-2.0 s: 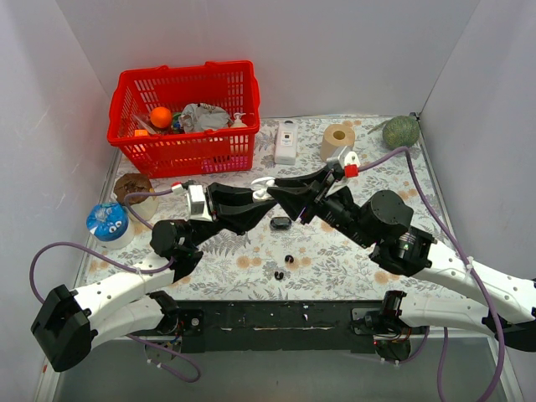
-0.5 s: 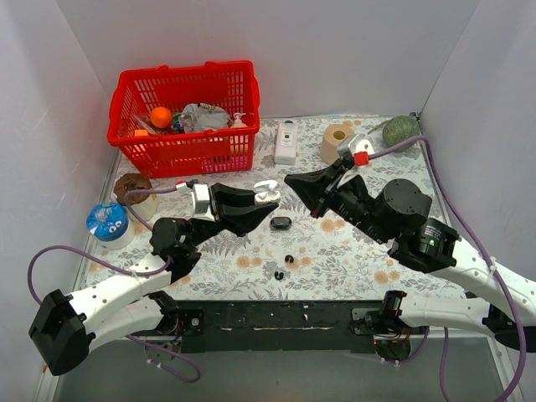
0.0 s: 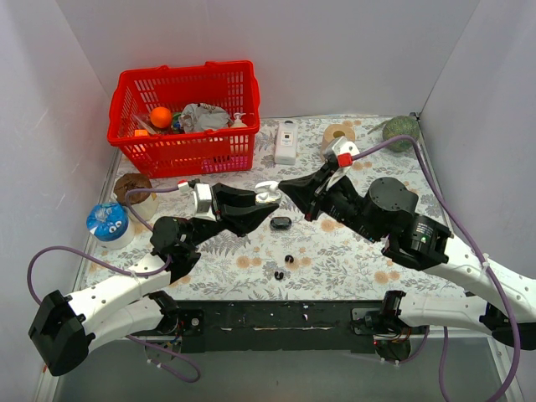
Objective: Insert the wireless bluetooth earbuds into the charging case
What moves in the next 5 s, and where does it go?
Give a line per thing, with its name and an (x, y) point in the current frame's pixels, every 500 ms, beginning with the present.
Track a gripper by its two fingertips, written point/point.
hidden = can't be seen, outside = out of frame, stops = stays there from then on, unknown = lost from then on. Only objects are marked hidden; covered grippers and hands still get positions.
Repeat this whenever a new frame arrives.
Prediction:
robot's right gripper: (279, 183)/(279, 183) (271, 190)/(283, 177) (267, 190)/(283, 176) (270, 187)/(286, 174) (273, 185)/(290, 172) (282, 183)/(297, 171) (282, 181)/(295, 171) (280, 181)/(294, 170) (286, 180)/(302, 168) (279, 182)/(296, 170) (276, 190)/(291, 177)

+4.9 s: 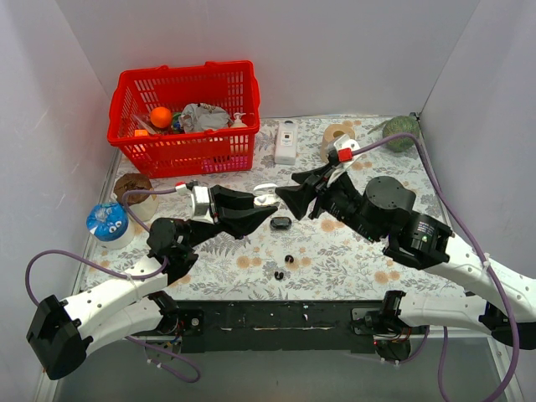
robot's right gripper: (276, 188)/(291, 176) (289, 184)/(306, 172) (278, 191)/(295, 179) (280, 191)/(296, 179) (280, 192)/(296, 180) (288, 186)/(305, 174) (281, 189)/(298, 177) (277, 191)/(293, 179) (296, 184)/(312, 170) (285, 186)/(301, 173) (289, 184)/(306, 173)

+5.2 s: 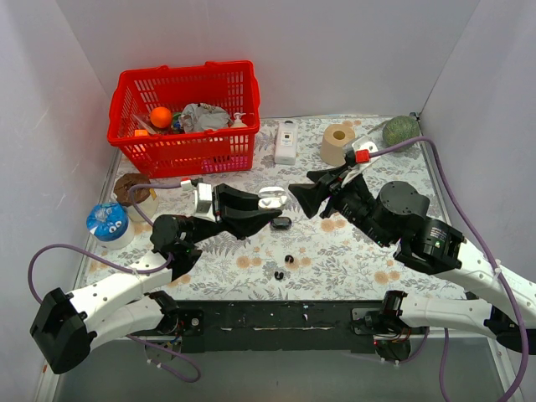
white charging case: (272, 198) (271, 195) (271, 193) (271, 192) (270, 190) (270, 189) (271, 195) (272, 201) (271, 206) (264, 179) hidden
robot's left gripper: (278, 200)/(280, 210) (277, 196)/(280, 206) (277, 193)/(280, 202) (276, 191)/(280, 201) (276, 190)/(279, 199) (277, 191)/(280, 200) (278, 193)/(281, 202) (277, 201)/(280, 210) (279, 202)/(281, 212) (261, 194)/(267, 194) (255, 221)/(262, 219)
robot's right gripper: (290, 184)/(307, 173) (284, 189)/(300, 178) (283, 189)/(299, 178) (284, 189)/(300, 178) (284, 193)/(299, 181) (283, 191)/(299, 180) (278, 192)/(295, 179) (284, 169)/(289, 165) (267, 188)/(275, 181) (295, 206)/(307, 201) (290, 219)/(303, 213)

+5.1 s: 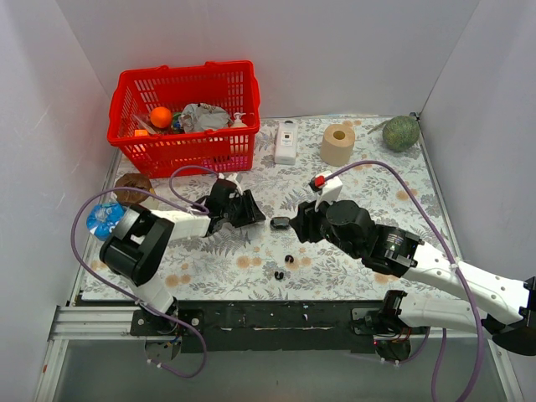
black charging case: (281, 223) (281, 223) (281, 223) (281, 223) (281, 223) hidden hidden hidden (259, 232) stops
robot's left gripper: (254, 220)/(264, 217) (222, 211)/(247, 202) (262, 210)/(288, 206) (265, 225)/(294, 219) (265, 225)/(294, 219) (265, 225)/(291, 224) (267, 225)/(289, 226) (262, 222)/(283, 225) (254, 228)/(269, 245) (258, 222)/(272, 244) (256, 219)/(270, 241)
robot's right gripper: (290, 220)/(303, 214) (293, 223)/(310, 216) (302, 222)/(320, 216) (312, 220)/(330, 215) (312, 221)/(331, 216) (315, 220)/(334, 215) (319, 222)/(337, 218) (316, 216)/(336, 211) (278, 208)/(304, 193) (259, 231)/(281, 215) (259, 230)/(280, 215)

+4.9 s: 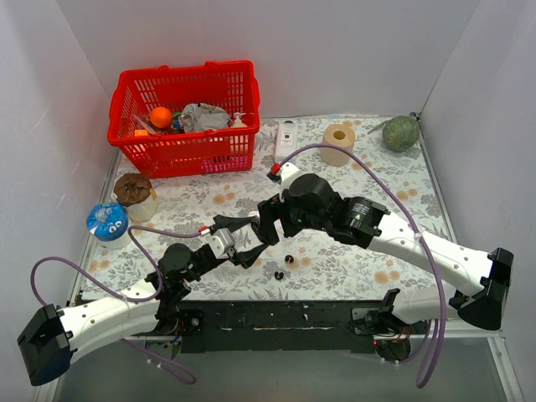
black charging case: (261, 231) (260, 227) (253, 224) (243, 226) stops
robot's left gripper: (256, 219)/(270, 241) (255, 219)/(269, 241) (245, 214)/(261, 236) (237, 218)/(252, 240) stops
robot's right gripper: (259, 231)/(280, 216) (271, 218)/(294, 206) (296, 234)/(314, 226) (285, 270)/(292, 264) (284, 266)/(292, 260) (293, 253)/(301, 249) (293, 257)/(301, 252) (291, 256)/(299, 251) (289, 256)/(296, 252) (287, 257)/(294, 252) (286, 258)/(290, 255)

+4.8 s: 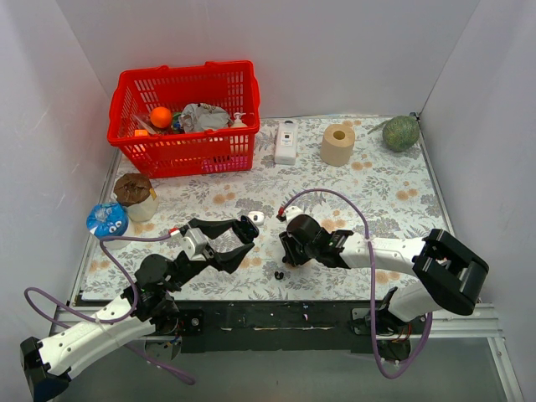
black charging case: (245, 229) (245, 229) (246, 229) (253, 224) (254, 219) (245, 219) stops
robot's left gripper: (238, 221)/(254, 242) (238, 221)/(254, 242) (239, 221)/(254, 241) (245, 216)/(260, 236) (251, 210)/(267, 231) (233, 211)/(249, 232) (232, 214)/(249, 234) stops
robot's right gripper: (286, 257)/(293, 253) (286, 257)/(286, 257) (295, 251)/(295, 251) (301, 223)/(301, 223) (301, 228)/(306, 224) (279, 252)/(288, 245) (273, 255)/(285, 246) (274, 255)/(284, 248) (276, 251)/(284, 246) (284, 255)/(293, 249) (287, 241)/(297, 236)

